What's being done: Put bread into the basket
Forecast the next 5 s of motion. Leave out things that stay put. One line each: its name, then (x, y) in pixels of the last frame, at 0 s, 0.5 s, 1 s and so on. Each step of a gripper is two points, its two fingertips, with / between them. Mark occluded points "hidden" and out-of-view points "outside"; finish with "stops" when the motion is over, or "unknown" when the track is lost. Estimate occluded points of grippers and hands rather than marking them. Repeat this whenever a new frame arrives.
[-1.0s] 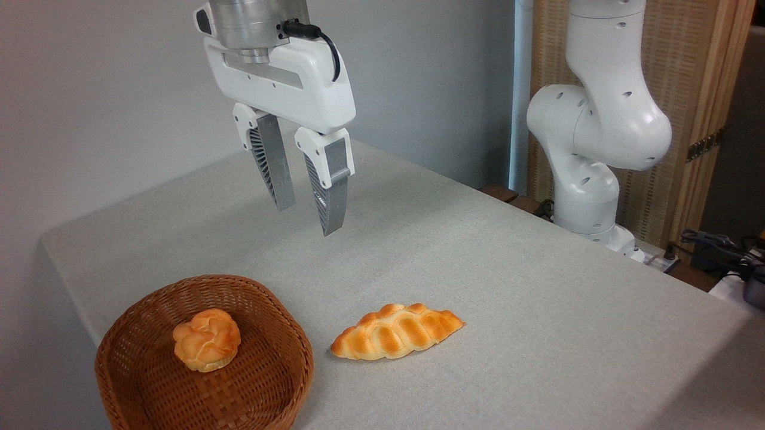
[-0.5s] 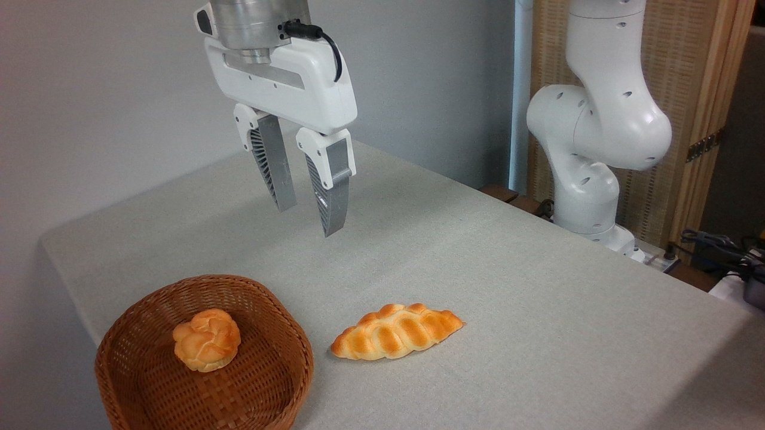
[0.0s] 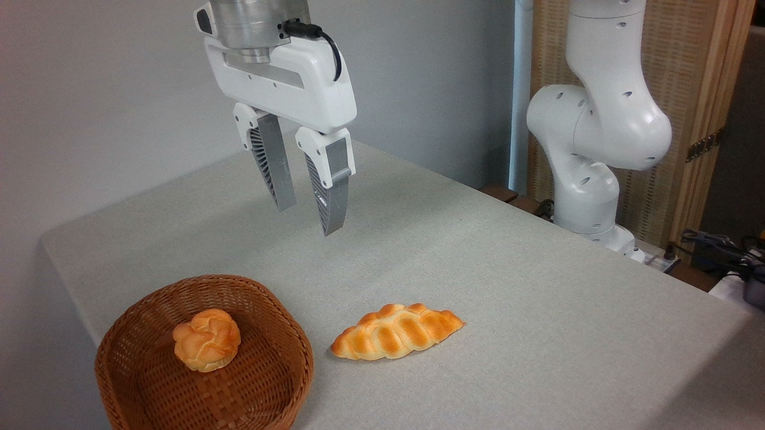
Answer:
long ridged bread roll: (397, 331) (397, 331) (397, 331) (397, 331) (397, 331) (397, 331) (396, 330) (395, 329) (393, 328) (388, 305) (341, 274)
white gripper with grey fingers: (287, 208)/(333, 232) (287, 195)/(333, 220) (287, 195)/(333, 220) (288, 196)/(335, 220) (308, 211)/(353, 237) (340, 235)/(383, 264) (361, 268)/(399, 299) (379, 303)/(412, 335) (392, 326)/(415, 352) (391, 306)/(402, 320) (344, 271)/(354, 284)

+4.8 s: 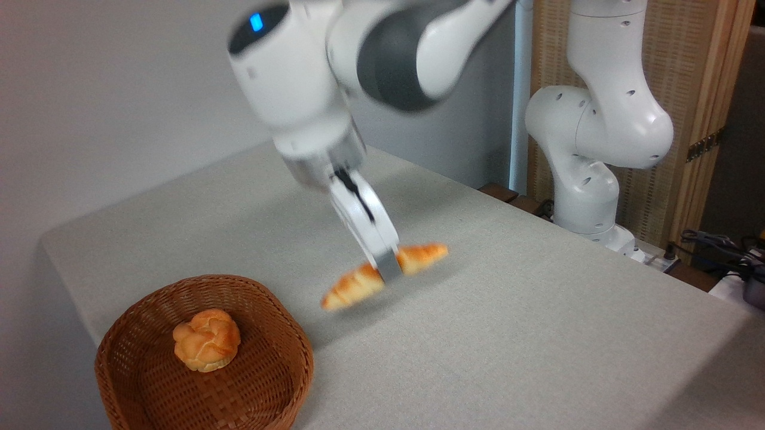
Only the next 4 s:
long ridged bread roll: (382, 274) (279, 275) (236, 347) (228, 388) (234, 397) stops
white gripper with grey fingers: (384, 271)/(393, 283) (285, 271)/(294, 285) (246, 342)/(255, 357) (224, 360)/(243, 394) (237, 301)/(272, 346) (274, 241)/(312, 279) (308, 211)/(345, 241) (295, 218)/(339, 245) (292, 219)/(337, 245)

